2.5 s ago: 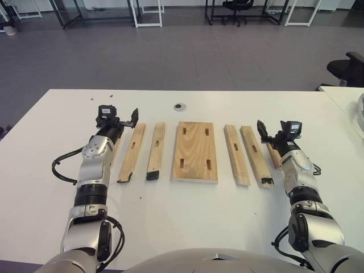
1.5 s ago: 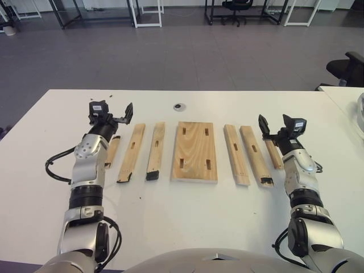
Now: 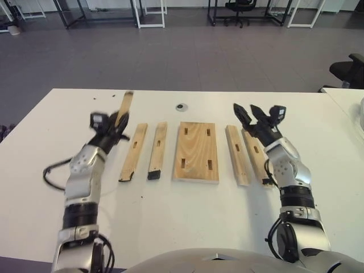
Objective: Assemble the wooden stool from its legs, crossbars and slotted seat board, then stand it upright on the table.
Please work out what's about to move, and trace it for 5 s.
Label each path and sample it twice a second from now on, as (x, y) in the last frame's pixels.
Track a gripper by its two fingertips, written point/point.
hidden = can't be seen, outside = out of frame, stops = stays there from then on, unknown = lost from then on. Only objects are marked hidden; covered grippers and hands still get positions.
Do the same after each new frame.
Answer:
short wooden crossbar: (124, 110) (189, 93) (211, 97) (248, 129) (252, 131) (250, 133) (250, 134) (250, 134) (250, 133) (241, 127) (226, 118)
plain wooden leg: (238, 155) (237, 155) (237, 155) (238, 155) (242, 155) (243, 155) (243, 154) (243, 153) (243, 152) (231, 144) (212, 131)
wooden leg with torn tape: (258, 156) (257, 156) (257, 156) (257, 156) (258, 156) (258, 157) (259, 156) (262, 155) (265, 154) stops
left gripper: (118, 111)/(128, 113) (182, 93)/(191, 99) (190, 89)/(201, 97) (169, 92)/(187, 103) (163, 93)/(181, 103) (163, 94)/(181, 104) (163, 95)/(181, 105) (163, 97)/(181, 106) (163, 98)/(180, 106) (171, 103)/(185, 107) (185, 110)/(193, 108)
right gripper: (234, 104)/(251, 105) (208, 75)/(222, 77) (215, 81)/(223, 80) (253, 116)/(260, 117) (257, 119)/(264, 120) (252, 121)/(259, 121) (248, 127)/(256, 125) (243, 138)/(255, 135) (238, 150)/(254, 145) (228, 151)/(243, 144) (214, 144)/(227, 134)

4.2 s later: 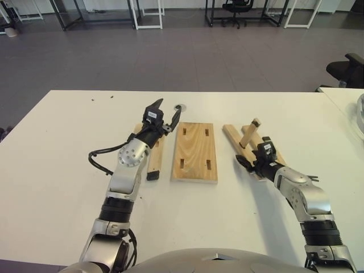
short wooden crossbar: (250, 133) (235, 123) (221, 114) (216, 119) (200, 128) (177, 135) (191, 141) (182, 134) (181, 135) (183, 137) (179, 135)
plain wooden leg: (243, 152) (224, 139) (204, 126) (199, 131) (183, 138) (154, 142) (164, 133) (155, 130) (154, 131) (155, 132) (152, 134)
left gripper: (163, 98)/(180, 106) (176, 106)/(188, 107) (190, 113)/(196, 109) (187, 113)/(192, 110) (168, 122)/(174, 117) (140, 128)/(147, 123) (156, 118)/(168, 115) (145, 116)/(155, 112) (144, 117)/(155, 113) (146, 119)/(157, 116) (142, 121)/(152, 118)
right gripper: (236, 155)/(253, 149) (222, 148)/(237, 140) (208, 142)/(220, 131) (205, 146)/(216, 134) (206, 165)/(214, 149) (216, 173)/(223, 158) (209, 174)/(217, 160) (209, 171)/(216, 157) (209, 170)/(217, 156) stops

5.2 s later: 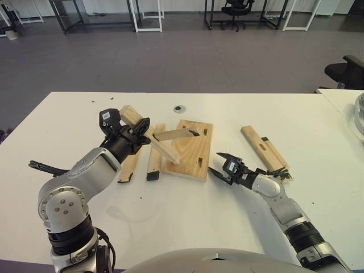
slotted wooden seat board: (189, 150) (188, 150) (186, 151) (185, 146) (197, 150) (202, 152) stops
short wooden crossbar: (176, 134) (172, 135) (183, 142) (191, 136) (204, 144) (210, 147) stops
plain wooden leg: (150, 135) (147, 134) (158, 130) (164, 122) (175, 139) (179, 145) stops
wooden leg with black tip: (156, 151) (156, 152) (155, 152) (154, 151) (155, 151) (155, 151) (155, 150) (161, 93) (195, 51) (210, 51) (249, 117)
left gripper: (140, 121)/(149, 118) (138, 121)/(146, 118) (154, 117)/(163, 117) (169, 102)/(179, 101) (154, 55)/(185, 56) (144, 98)/(174, 105) (144, 146)/(163, 154) (147, 103)/(162, 109) (172, 66)/(188, 77) (185, 61)/(198, 76) (156, 119)/(177, 131)
right gripper: (208, 167)/(217, 153) (208, 165)/(216, 152) (203, 163)/(213, 150) (204, 158)/(213, 145) (229, 136)/(243, 126) (249, 124)/(265, 117) (249, 124)/(266, 118) (239, 74)/(251, 75) (222, 13)/(233, 15) (218, 13)/(230, 15) (260, 90)/(270, 93)

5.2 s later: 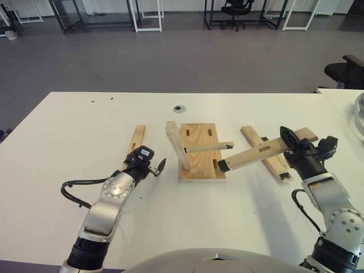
slotted wooden seat board: (202, 152) (204, 151) (207, 151) (209, 150) (211, 149) (213, 149) (214, 149) (212, 152) (210, 158) (205, 163) (203, 158)
short wooden crossbar: (210, 147) (214, 146) (219, 144) (223, 143) (227, 142) (231, 141) (232, 142) (229, 144) (226, 150) (224, 155) (219, 150)
plain wooden leg: (179, 145) (183, 144) (188, 144) (193, 143) (199, 144) (205, 144) (207, 144) (204, 145) (204, 155) (201, 162) (193, 153)
wooden leg with black tip: (267, 150) (263, 144) (258, 139) (255, 135) (258, 133) (260, 132) (261, 132) (257, 134) (252, 137) (250, 141) (245, 140)
left gripper: (141, 148)/(166, 158) (152, 148)/(176, 160) (162, 148)/(186, 162) (172, 148)/(195, 163) (176, 148)/(199, 163) (180, 147)/(203, 162) (182, 144)/(204, 159) (178, 138)/(200, 152) (175, 136)/(197, 150) (161, 145)/(183, 159) (153, 150)/(174, 164)
right gripper: (281, 127)/(289, 131) (271, 121)/(280, 123) (262, 114)/(271, 115) (255, 109)/(264, 109) (256, 108)/(266, 108) (258, 108)/(267, 107) (255, 111)/(265, 110) (247, 119)/(257, 118) (236, 128)/(248, 124) (243, 151)/(256, 144) (251, 172)/(262, 162)

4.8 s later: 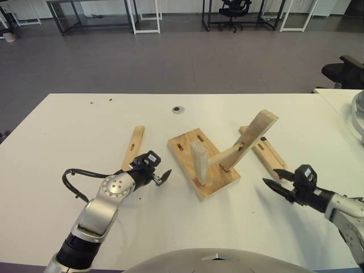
slotted wooden seat board: (204, 163) (203, 150) (200, 146) (197, 144) (196, 144) (196, 143) (192, 172) (200, 173) (204, 162) (199, 158) (201, 158)
short wooden crossbar: (225, 155) (210, 143) (204, 138) (200, 136) (200, 137) (200, 136) (169, 157) (171, 144) (189, 121) (200, 111) (202, 111)
plain wooden leg: (200, 162) (183, 139) (177, 133) (174, 131) (173, 132) (173, 132) (155, 171) (172, 142) (202, 108) (223, 107) (225, 107)
wooden leg with black tip: (249, 141) (240, 138) (234, 134) (229, 131) (229, 132) (229, 131) (178, 136) (161, 139) (172, 127) (178, 107) (180, 107)
left gripper: (149, 155)/(171, 169) (159, 142)/(179, 156) (150, 130)/(174, 140) (127, 115)/(157, 123) (159, 75)/(184, 87) (119, 33)/(147, 41) (132, 120)/(143, 141) (159, 137)/(162, 160) (169, 120)/(175, 138) (168, 125)/(180, 143) (157, 115)/(176, 130)
right gripper: (263, 179)/(274, 169) (233, 162)/(244, 152) (234, 142)/(249, 130) (247, 123)/(267, 113) (232, 90)/(248, 85) (240, 88)/(255, 83) (233, 130)/(242, 120) (239, 159)/(246, 145) (236, 160)/(244, 147) (220, 152)/(226, 140) (282, 139)/(298, 136)

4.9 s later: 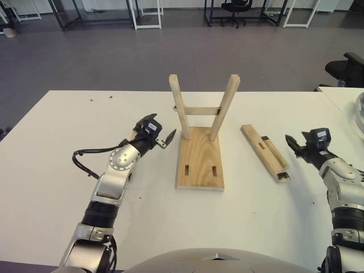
short wooden crossbar: (275, 152) (275, 152) (282, 146) (193, 73) (197, 76) (127, 121) (121, 131) (116, 134) (112, 136) (112, 136) (116, 135)
wooden leg with torn tape: (132, 152) (132, 152) (132, 152) (132, 152) (132, 152) (133, 152) (132, 152) (128, 153) (123, 155) stops
left gripper: (157, 114)/(176, 129) (158, 120)/(177, 134) (162, 106)/(184, 113) (189, 46)/(198, 41) (187, 55)/(195, 52) (117, 106)/(125, 108) (109, 117)/(118, 118) (103, 126)/(117, 126) (97, 134)/(117, 134) (97, 140)/(121, 143) (104, 149)/(124, 153)
right gripper: (286, 135)/(302, 132) (269, 154)/(282, 150) (279, 150)/(290, 149) (196, 89)/(207, 76) (200, 90)/(211, 78) (217, 123)/(233, 109) (220, 135)/(235, 124) stops

